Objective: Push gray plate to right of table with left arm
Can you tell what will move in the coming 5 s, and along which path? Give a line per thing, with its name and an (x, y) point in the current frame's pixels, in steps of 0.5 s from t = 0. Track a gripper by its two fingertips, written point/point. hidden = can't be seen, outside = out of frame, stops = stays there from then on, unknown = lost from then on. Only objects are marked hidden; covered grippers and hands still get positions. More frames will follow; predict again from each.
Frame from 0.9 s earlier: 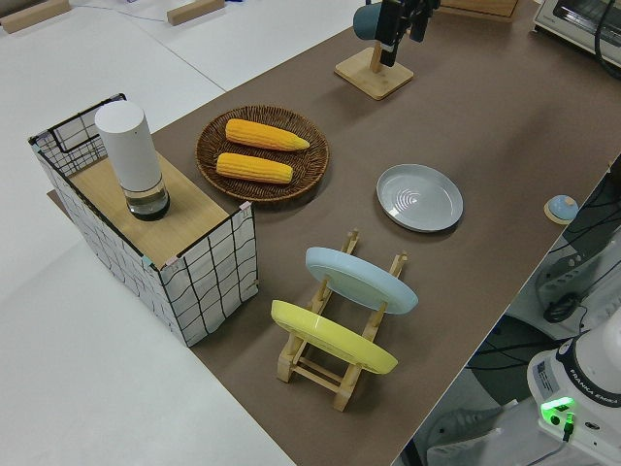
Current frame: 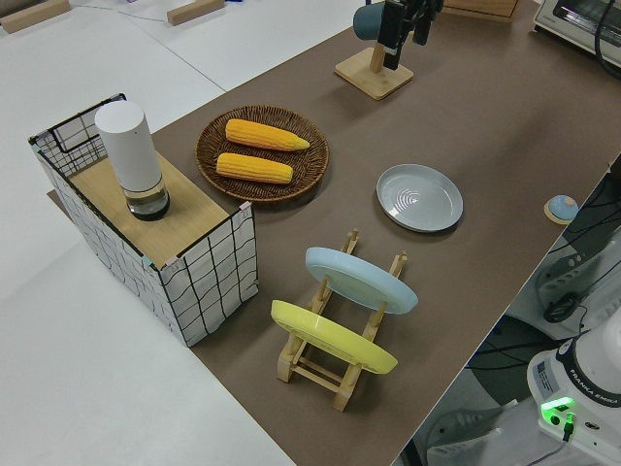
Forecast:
gray plate: (420, 198) (420, 198) (420, 198) (420, 198) (420, 198) (420, 198) (420, 198) (420, 198) (419, 199) (421, 195) (434, 176)
black robot gripper: (390, 68)/(419, 44) (385, 93)/(412, 65) (386, 137)/(410, 109) (387, 183)/(409, 154) (393, 220)/(412, 189) (398, 238)/(415, 206) (399, 241)/(415, 210) (401, 239)/(413, 215) (403, 235)/(410, 221) (408, 228)/(411, 221) (424, 207)/(427, 200)

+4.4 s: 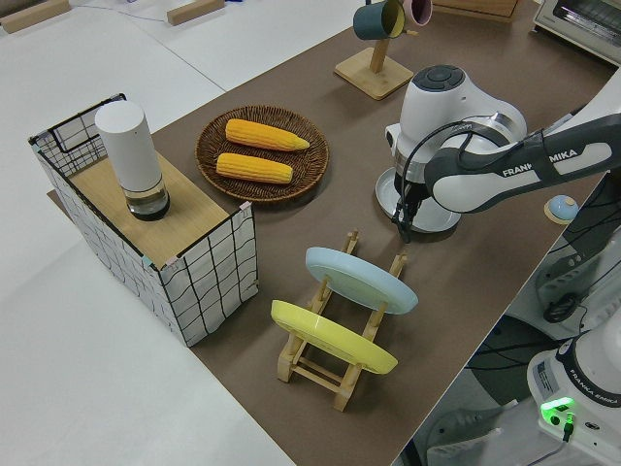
gray plate: (418, 199) (431, 180) (444, 160) (458, 142) (480, 132) (494, 125) (501, 122) stops
black robot gripper: (405, 232)/(408, 225) (421, 211)/(424, 204) (437, 190)/(440, 184) (455, 170)/(458, 165) (479, 159)/(482, 153) (493, 154)/(499, 144) (502, 154)/(513, 138) (507, 149)/(520, 128) (511, 141)/(523, 117) (494, 105)/(511, 81) (471, 82)/(494, 57)

